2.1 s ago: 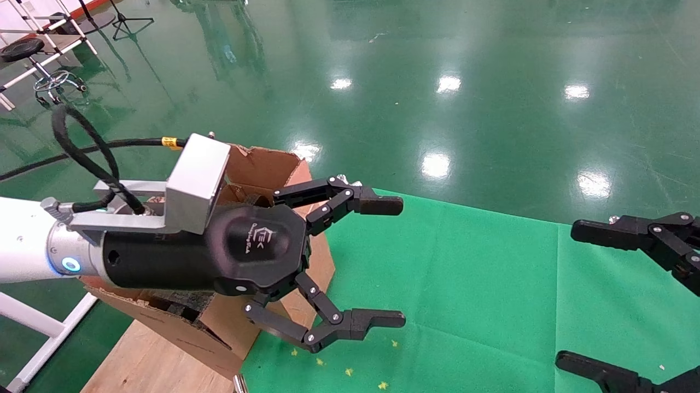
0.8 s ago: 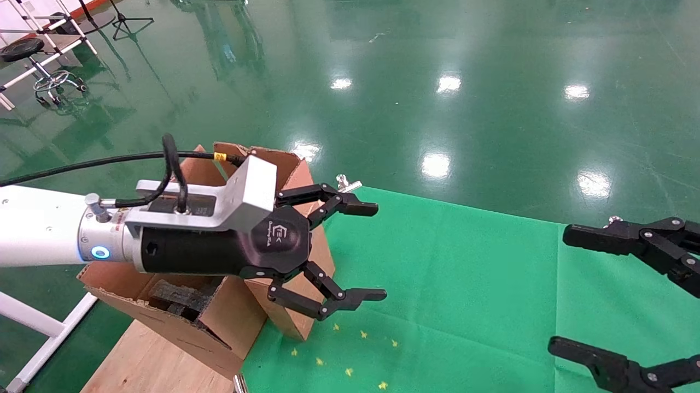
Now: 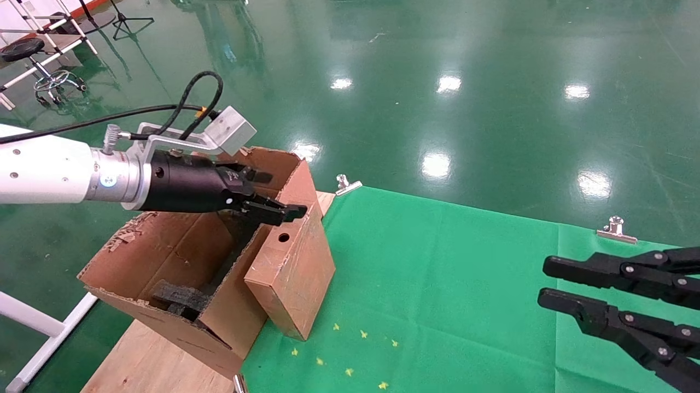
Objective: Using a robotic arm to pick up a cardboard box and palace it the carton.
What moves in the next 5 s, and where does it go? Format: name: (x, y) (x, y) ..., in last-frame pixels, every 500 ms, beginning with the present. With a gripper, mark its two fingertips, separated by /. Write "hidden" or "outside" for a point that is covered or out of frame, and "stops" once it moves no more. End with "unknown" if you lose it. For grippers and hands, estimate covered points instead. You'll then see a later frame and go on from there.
small cardboard box with a hole: (290, 269) (290, 269) (290, 269) (290, 269) (291, 263) (280, 218) (197, 124) (171, 196) (173, 216) (181, 227) (187, 239)
robot's left gripper: (308, 214)/(285, 183) (304, 244)/(280, 217) (308, 257)/(285, 229) (309, 256)/(286, 230) (306, 249)/(290, 230) (288, 177)/(280, 168) (204, 113)/(197, 106) (177, 163)/(170, 158) (174, 184)/(166, 180) (185, 194)/(178, 190) (194, 216)/(187, 212)
robot's right gripper: (647, 340)/(651, 298) (645, 322)/(646, 313) (645, 320)/(646, 314) (645, 326)/(647, 309) (651, 351)/(656, 291) (670, 385)/(675, 273) outside/(686, 268) stops

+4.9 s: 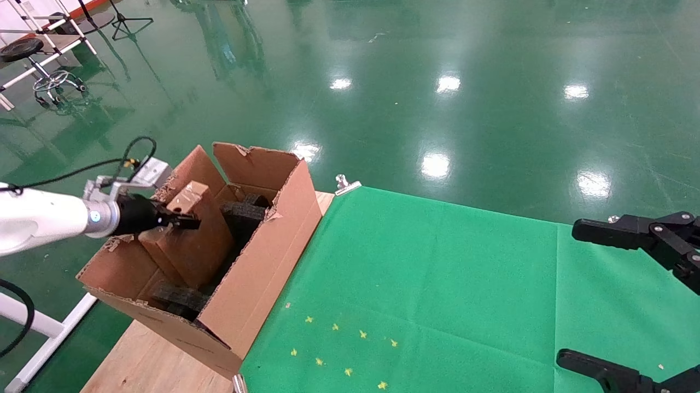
small cardboard box with a hole: (187, 237) (189, 247) (190, 249) (197, 255) (213, 269) (217, 272) (217, 272) (217, 272) (217, 272) (217, 272) hidden
robot's left gripper: (193, 212)/(186, 208) (197, 230)/(190, 226) (198, 238)/(191, 234) (199, 241)/(189, 234) (204, 229)/(183, 216) (216, 179)/(190, 163) (230, 165)/(204, 145) (271, 159)/(249, 132) (319, 172)/(301, 135) (367, 222)/(356, 163) (400, 316)/(400, 218)

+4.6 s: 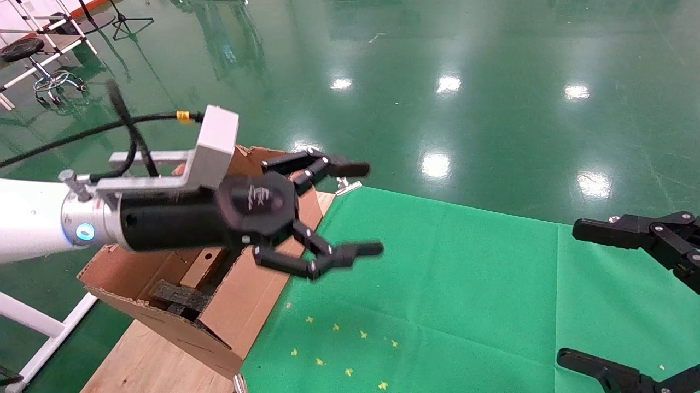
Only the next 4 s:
robot's left gripper: (376, 239)/(367, 173) (401, 325)/(403, 224) (400, 318)/(401, 219) (399, 312)/(399, 216) stops

